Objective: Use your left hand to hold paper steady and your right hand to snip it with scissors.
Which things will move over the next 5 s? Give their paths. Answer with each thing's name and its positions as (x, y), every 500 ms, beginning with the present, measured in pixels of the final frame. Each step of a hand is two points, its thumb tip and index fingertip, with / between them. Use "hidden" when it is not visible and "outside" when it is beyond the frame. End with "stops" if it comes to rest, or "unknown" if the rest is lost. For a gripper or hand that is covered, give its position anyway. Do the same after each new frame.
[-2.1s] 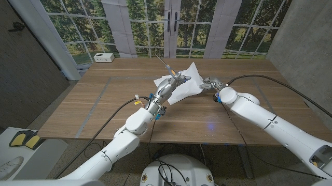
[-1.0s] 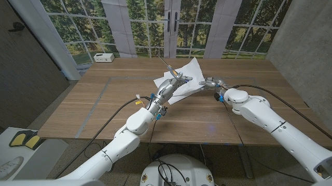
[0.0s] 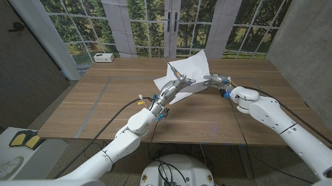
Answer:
white sheet of paper: (188, 70) (188, 64) (186, 58) (184, 53) (181, 50) (179, 48) (176, 48) (173, 48) (170, 50) (170, 51) (170, 53)
grey and orange scissors: (176, 72) (178, 72) (181, 74) (184, 76) (186, 77) (187, 78) stops
left hand: (185, 75)/(195, 81) (186, 76)/(196, 82) (189, 77)/(199, 83) (191, 78)/(201, 85) (194, 80)/(203, 86) stops
right hand: (204, 77)/(205, 78) (204, 72)/(204, 74) (203, 67)/(202, 69) (201, 62)/(200, 65) (199, 59)/(198, 62) (197, 57)/(196, 60) (194, 56)/(194, 60) (192, 56)/(192, 60) (191, 57)/(190, 61) (190, 59)/(189, 62) (190, 61)/(189, 64)

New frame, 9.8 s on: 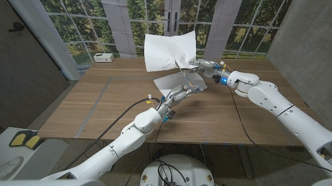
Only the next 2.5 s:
white sheet of paper: (170, 52) (169, 58) (169, 61) stops
grey and orange scissors: (187, 78) (184, 77) (182, 76) (180, 76) (178, 77) (175, 78)
left hand: (198, 86)/(202, 90) (195, 85)/(199, 89) (192, 85)/(197, 88) (190, 84)/(195, 87) (188, 85)/(193, 89) (186, 86)/(191, 90)

